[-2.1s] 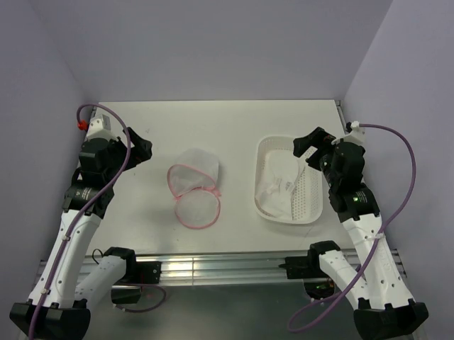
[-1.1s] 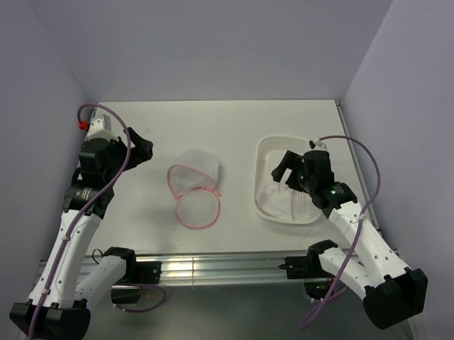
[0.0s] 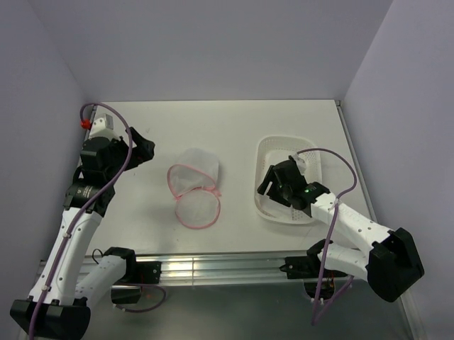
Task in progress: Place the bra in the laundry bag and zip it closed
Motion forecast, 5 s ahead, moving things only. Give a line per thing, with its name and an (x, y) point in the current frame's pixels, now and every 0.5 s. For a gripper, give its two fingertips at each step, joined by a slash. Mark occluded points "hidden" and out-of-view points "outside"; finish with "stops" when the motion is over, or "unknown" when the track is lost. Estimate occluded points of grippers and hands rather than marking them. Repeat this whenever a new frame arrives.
white bra: (278, 184) (278, 184) (278, 184) (278, 184) (280, 183) (281, 182) (282, 178) (283, 166) (282, 148) (262, 126) (228, 137)
white mesh laundry bag with pink trim: (194, 187) (194, 187) (194, 187) (194, 187) (194, 187) (190, 186) (150, 174) (144, 176) stops
robot's left gripper: (130, 152)/(152, 143) (144, 157)/(167, 149) (166, 170)/(186, 161) (182, 172)/(197, 159) (188, 174)/(195, 166) (183, 157)/(183, 157) (142, 146)/(142, 146) (141, 168)/(153, 151) (135, 163)/(149, 143) (134, 155)/(148, 135) (137, 154)/(151, 135)
robot's right gripper: (259, 189)/(275, 197) (261, 194)/(269, 198) (263, 196)/(263, 196) (266, 194)/(266, 194) (270, 196)/(270, 196) (273, 191)/(273, 191) (280, 176)/(280, 176) (281, 143)/(281, 143) (284, 107)/(284, 107) (267, 79)/(267, 79) (231, 82)/(231, 82)

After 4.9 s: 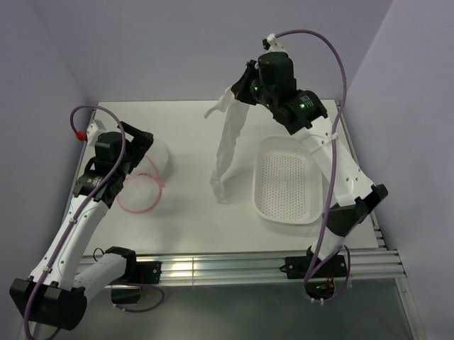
white bra: (230, 138) (220, 139) (218, 177) (211, 166) (214, 159) (211, 178) (213, 185) stops
white perforated plastic basket: (289, 180) (289, 180) (289, 180) (289, 180) (289, 180) (289, 180) (289, 180) (303, 177) (307, 177) stops
robot's left gripper: (136, 154)/(150, 135) (137, 154)/(151, 135) (140, 160)/(155, 141) (143, 167)/(157, 149) (150, 178)/(165, 162) (155, 179)/(168, 164) (171, 181)/(183, 171) (178, 170)/(192, 161) (177, 172)/(194, 165) (183, 180)/(198, 174) (186, 182)/(197, 178)
robot's right gripper: (233, 87)/(233, 87) (224, 118)/(224, 118) (219, 190)/(219, 190) (201, 160)/(201, 160) (202, 156)/(202, 156) (223, 205)/(223, 205) (228, 200)/(243, 199) (251, 195)/(266, 198) (243, 203)/(257, 207) (232, 211)/(245, 218) (234, 207)/(241, 211)

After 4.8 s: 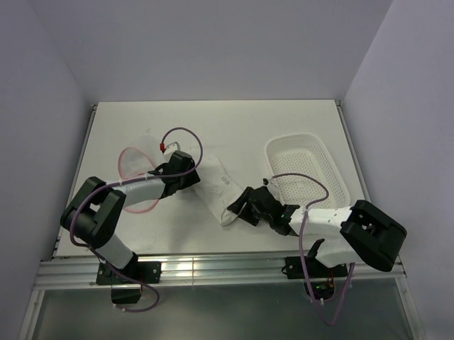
white bra: (215, 186) (217, 186) (221, 185) (227, 193) (227, 194) (224, 192) stops
robot's left gripper: (184, 182)/(197, 177) (193, 181)/(195, 180) (207, 186)/(207, 186) (214, 198)/(214, 198) (211, 202)/(218, 200) (205, 207)/(212, 205) (194, 209)/(198, 207) (194, 195)/(201, 192) (187, 190)/(194, 186) (191, 192)/(197, 188) (194, 195)/(200, 192)
robot's right gripper: (228, 207)/(239, 215) (241, 201)/(243, 202) (240, 186)/(241, 186) (226, 184)/(227, 184) (213, 179)/(215, 180) (210, 180)/(212, 181) (199, 178)/(209, 179) (230, 170)/(242, 173) (234, 190)/(250, 194) (226, 187)/(240, 192) (222, 189)/(235, 194)

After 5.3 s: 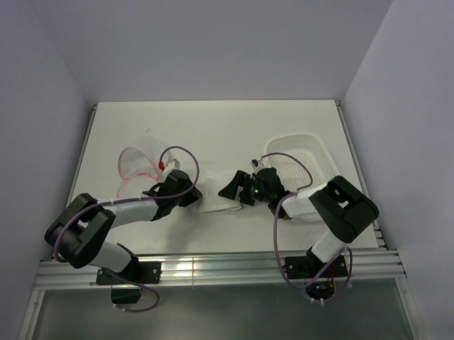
robot's left gripper: (196, 196)/(201, 193) (197, 195)/(201, 193) (190, 184)/(198, 180) (144, 160)/(157, 152) (123, 153)/(137, 144) (119, 148)/(135, 141) (111, 147)/(132, 143) (116, 150)/(137, 148) (112, 148)/(134, 145) (113, 156)/(135, 153) (120, 155)/(140, 153)
robot's right gripper: (219, 193)/(232, 197) (221, 190)/(226, 192) (224, 188)/(225, 188) (229, 189)/(230, 189) (230, 186)/(231, 187) (231, 187)/(233, 187) (233, 188)/(234, 188) stops

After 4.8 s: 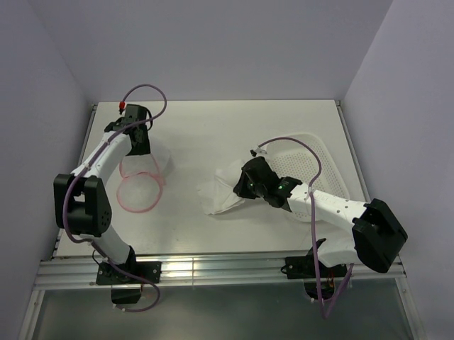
white bra: (222, 188) (223, 190) (223, 191) (223, 190) (224, 189) (225, 178) (223, 169) (212, 167) (194, 177) (191, 191) (178, 185)
white mesh laundry bag with pink trim: (143, 174) (143, 171) (143, 169) (146, 167) (152, 169) (167, 174) (178, 178) (185, 182) (184, 184) (184, 191) (182, 193)
robot's left gripper: (119, 155)/(139, 153) (119, 147)/(139, 143) (124, 147)/(141, 143) (138, 144)/(138, 144) (137, 144)/(137, 144) (148, 158)/(148, 158) (178, 182)/(178, 182) (179, 189)/(179, 189) (179, 190)/(179, 190) (179, 187)/(179, 187) (187, 191)/(187, 191)
robot's right gripper: (235, 190)/(236, 190) (236, 191)/(237, 192) (236, 192)/(238, 192) (237, 191)/(238, 191) (238, 191)/(239, 191) (236, 180)/(237, 180) (231, 175)/(232, 175) (219, 170)/(220, 170) (199, 179)/(200, 179) (194, 197)/(195, 197) (183, 189)/(184, 189)

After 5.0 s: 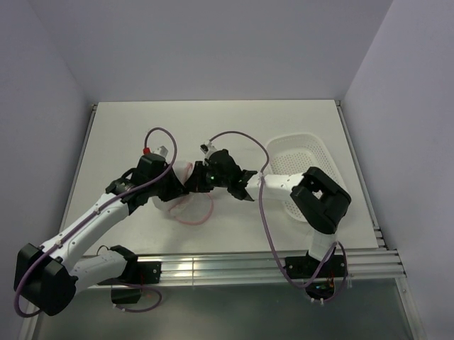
white bra: (177, 185) (182, 177) (195, 162) (207, 173) (218, 185) (222, 201) (212, 199) (203, 190) (201, 186) stops
white mesh laundry bag with pink trim: (182, 193) (186, 184) (203, 169) (215, 178) (227, 187) (234, 198) (227, 200) (217, 200) (212, 198) stops
robot's left gripper: (188, 192)/(188, 192) (197, 194)/(197, 194) (199, 197)/(199, 197) (218, 196)/(218, 196) (226, 188)/(226, 188) (209, 198)/(209, 198) (197, 205)/(197, 205) (180, 187)/(180, 187) (170, 186)/(182, 181) (170, 187)/(184, 184) (177, 195)/(191, 194)
robot's right gripper: (182, 188)/(183, 188) (185, 181)/(186, 182) (195, 164)/(195, 165) (211, 159)/(211, 159) (213, 168)/(214, 169) (221, 187)/(223, 187) (211, 184)/(227, 184) (213, 176)/(233, 176) (232, 184)/(249, 183) (228, 193)/(242, 189) (225, 195)/(237, 192)

